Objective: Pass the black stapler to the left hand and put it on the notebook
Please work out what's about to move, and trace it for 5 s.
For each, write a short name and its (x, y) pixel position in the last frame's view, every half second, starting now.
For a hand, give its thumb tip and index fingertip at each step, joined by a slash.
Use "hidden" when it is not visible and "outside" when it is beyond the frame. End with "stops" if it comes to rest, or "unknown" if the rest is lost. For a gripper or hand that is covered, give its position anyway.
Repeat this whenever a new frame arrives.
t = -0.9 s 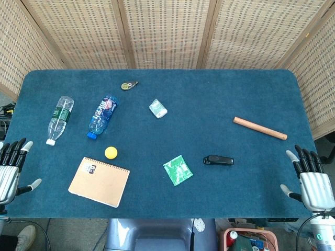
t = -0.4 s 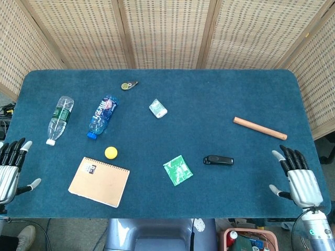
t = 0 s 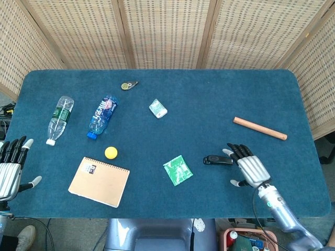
black stapler: (218, 161) (218, 161) (214, 159) (193, 153) (164, 151) (159, 153) (155, 154) stops
left robot hand: (41, 177)/(32, 140) (42, 176)/(35, 139) (42, 175)/(35, 138) (41, 174)/(32, 136) (39, 172)/(28, 134) (39, 171)/(29, 134) (51, 170)/(45, 132) (88, 166)/(95, 128) (137, 163)/(151, 131) (156, 162)/(167, 139) (161, 162)/(169, 144)
right robot hand: (231, 181)/(223, 150) (219, 171)/(210, 143) (216, 165)/(214, 151) (196, 159)/(192, 144) (168, 154)/(159, 140) (165, 153)/(152, 131) (191, 149)/(181, 120) (259, 160)/(263, 128) (274, 167)/(279, 136) (278, 164)/(284, 134) (281, 163)/(287, 132)

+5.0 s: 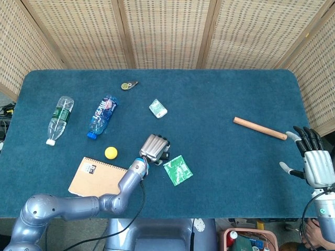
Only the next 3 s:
black stapler: (155, 155) (157, 152) (139, 145) (111, 164) (95, 178) (95, 183) (95, 184)
left robot hand: (161, 162)/(169, 144) (163, 158)/(170, 143) (145, 151)/(153, 136) (116, 170)/(123, 156) (100, 184)/(107, 170) (94, 186)/(108, 158) (59, 174)/(55, 137)
right robot hand: (281, 163)/(287, 132) (280, 163)/(286, 133) (277, 164)/(283, 133) (274, 165)/(279, 135) (274, 165)/(278, 136) stops

